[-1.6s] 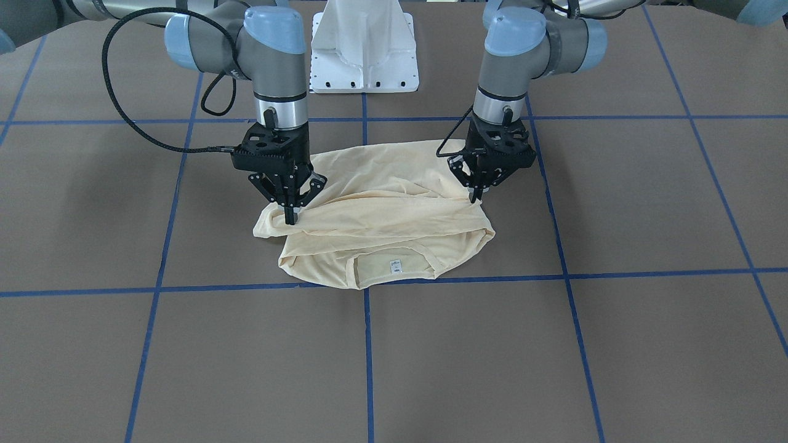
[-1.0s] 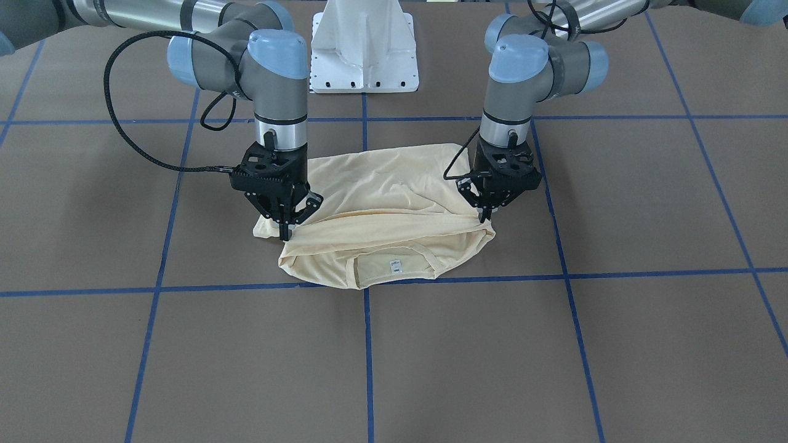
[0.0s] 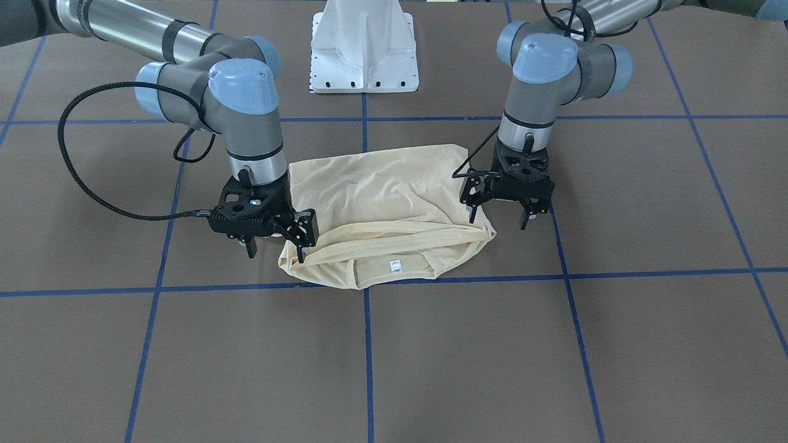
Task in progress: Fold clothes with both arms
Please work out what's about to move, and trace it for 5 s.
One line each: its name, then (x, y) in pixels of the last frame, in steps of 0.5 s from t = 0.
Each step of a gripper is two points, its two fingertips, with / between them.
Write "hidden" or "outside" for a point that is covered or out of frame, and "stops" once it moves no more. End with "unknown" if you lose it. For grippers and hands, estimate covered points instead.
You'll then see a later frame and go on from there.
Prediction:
cream T-shirt: (380, 217) (380, 217) (380, 217) (382, 218) (385, 220) (387, 222) (407, 236) (424, 263) (438, 295) (442, 302) (443, 302)
robot's left gripper: (517, 229)/(475, 223) (521, 211)/(479, 199) (497, 178)/(460, 165) (469, 158)/(438, 148) (457, 156)/(445, 153) (464, 170)/(463, 169) (507, 219)/(506, 219) (522, 315)/(520, 315) (511, 376)/(508, 375) (556, 367)/(511, 349) (568, 350)/(518, 329)
robot's right gripper: (298, 261)/(259, 257) (266, 234)/(216, 235) (251, 223)/(200, 225) (250, 223)/(199, 225) (250, 223)/(200, 224) (251, 223)/(200, 224) (252, 223)/(202, 224) (253, 222)/(203, 224) (257, 220)/(207, 222) (307, 229)/(260, 228) (373, 254)/(333, 247)

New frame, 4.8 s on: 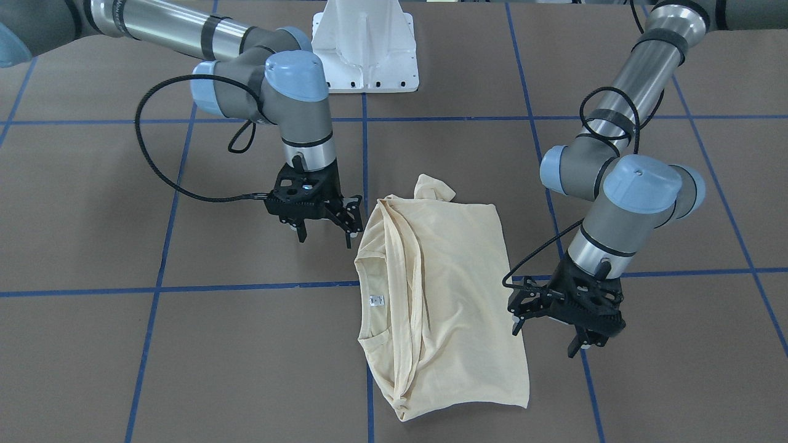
robot's right gripper: (351, 246)/(307, 241) (384, 254)/(350, 247) (378, 258)/(350, 252) (375, 260)/(351, 255) (369, 260)/(363, 259) (367, 259)/(367, 259) (375, 264)/(356, 261) (377, 266)/(344, 261) (377, 267)/(349, 262) (375, 265)/(356, 262) (364, 260)/(361, 260)

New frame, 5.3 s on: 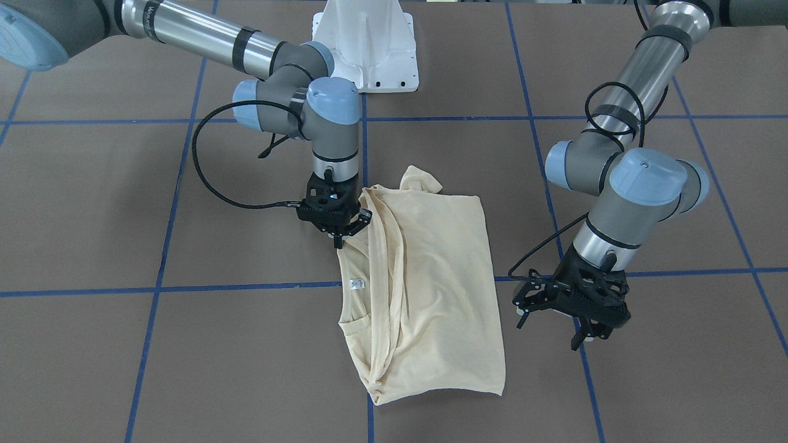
cream T-shirt: (424, 290) (388, 272) (376, 265) stops
robot's left gripper: (570, 346)/(520, 326) (569, 346)/(519, 325) (568, 346)/(518, 325) (569, 345)/(519, 325) (570, 345)/(520, 324) (570, 344)/(520, 324) (569, 344)/(519, 324) (565, 342)/(516, 322) (563, 341)/(514, 321) (525, 302)/(479, 284) (472, 204)/(432, 189)
robot's right gripper: (340, 246)/(339, 246) (297, 222)/(297, 222) (328, 216)/(301, 215) (376, 228)/(335, 225) (361, 234)/(348, 233) (355, 234)/(349, 233) (331, 237)/(329, 237) (293, 236)/(291, 236) (310, 229)/(279, 229) (307, 196)/(260, 199) (293, 185)/(246, 187)

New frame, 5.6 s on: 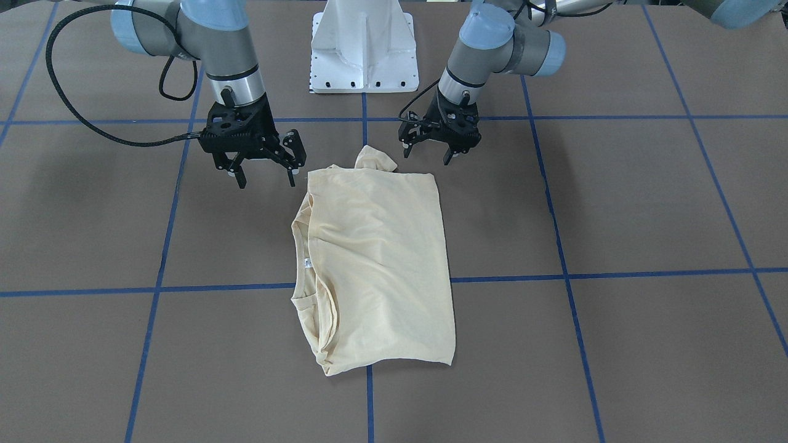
robot's left gripper: (443, 163)/(406, 156) (440, 167)/(407, 161) (437, 174)/(413, 172) (438, 178)/(414, 176) (435, 179)/(414, 177) (435, 179)/(415, 178) (428, 180)/(421, 180) stops
robot's right gripper: (292, 185)/(246, 186) (294, 184)/(248, 186) (295, 182)/(249, 184) (296, 182)/(250, 184) (296, 181)/(251, 184) (296, 181)/(251, 184) (296, 182)/(251, 184) (303, 180)/(258, 180) (317, 197)/(280, 194) (328, 202)/(297, 198) (321, 205)/(301, 202)

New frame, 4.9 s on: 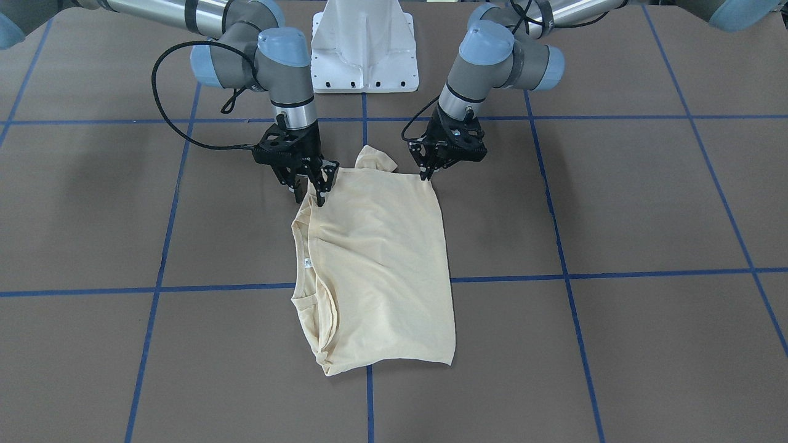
cream T-shirt: (376, 265) (376, 265) (376, 265) (376, 265) (375, 261) (371, 241) (367, 221) (361, 185) (361, 193) (361, 201) (361, 210)
robot's left gripper: (424, 179)/(422, 178) (424, 179)/(422, 178) (423, 178)/(422, 178) (423, 178)/(421, 178) (423, 178)/(421, 177) (417, 168)/(415, 168) (408, 128)/(406, 127) (406, 80)/(404, 79) (409, 107)/(407, 107) (414, 141)/(412, 141) (422, 179)/(420, 179)
robot's right gripper: (322, 204)/(301, 201) (319, 207)/(299, 204) (318, 209)/(302, 207) (318, 210)/(303, 208) (312, 210)/(311, 210) (315, 204)/(314, 204) (318, 153)/(318, 153) (309, 109)/(308, 110) (306, 138)/(305, 138) (308, 169)/(307, 169) (306, 190)/(305, 190)

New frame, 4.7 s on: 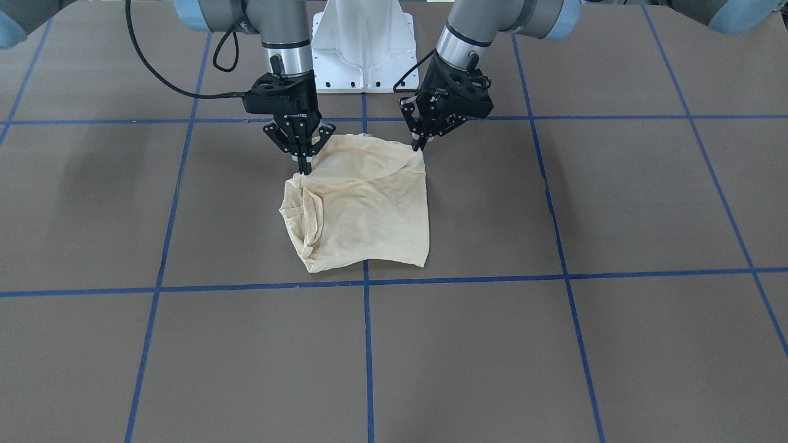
cream T-shirt: (361, 203) (361, 213) (361, 222) (361, 223) (361, 225) (361, 226) (361, 226) (359, 232) (359, 238) (359, 245) (359, 251)
robot's left gripper: (417, 151)/(415, 151) (423, 192)/(421, 192) (430, 230)/(428, 230) (444, 244)/(424, 243) (494, 259)/(448, 248) (518, 268)/(471, 253) (519, 267)/(471, 253) (519, 267)/(472, 253) (519, 267)/(472, 253) (521, 267)/(474, 253) (534, 261)/(486, 246)
robot's right gripper: (306, 174)/(306, 174) (306, 199)/(305, 199) (303, 226)/(302, 225) (323, 243)/(299, 238) (361, 216)/(315, 210) (385, 191)/(343, 183) (374, 201)/(355, 197) (340, 250)/(338, 250) (353, 295)/(328, 292) (367, 298)/(316, 297) (339, 278)/(286, 275)

